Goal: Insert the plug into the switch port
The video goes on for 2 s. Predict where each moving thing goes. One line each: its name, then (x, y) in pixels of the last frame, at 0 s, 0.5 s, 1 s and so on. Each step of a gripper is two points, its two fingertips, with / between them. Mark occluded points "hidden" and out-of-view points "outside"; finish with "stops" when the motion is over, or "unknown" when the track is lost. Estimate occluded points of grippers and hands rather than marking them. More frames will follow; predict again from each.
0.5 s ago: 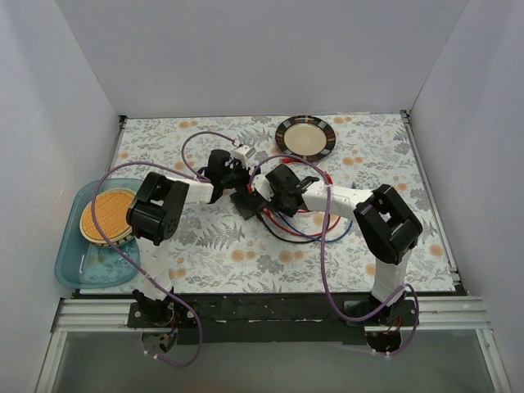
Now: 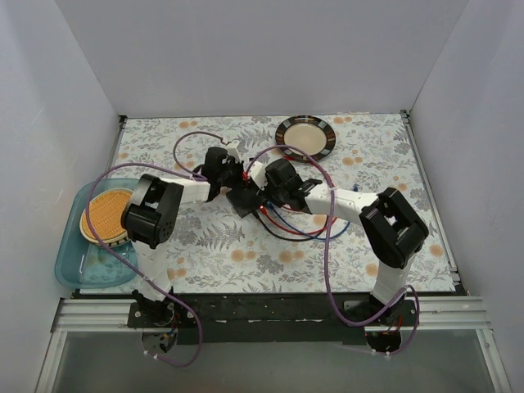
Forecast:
robot's left gripper: (247, 181)/(266, 182) (229, 171)/(252, 169) (210, 178)/(234, 175) (202, 198)/(226, 194) (194, 197)/(219, 191)
robot's right gripper: (272, 196)/(275, 190) (276, 196)/(291, 179) (294, 198)/(319, 181) (307, 219)/(332, 205) (319, 214)/(346, 201)

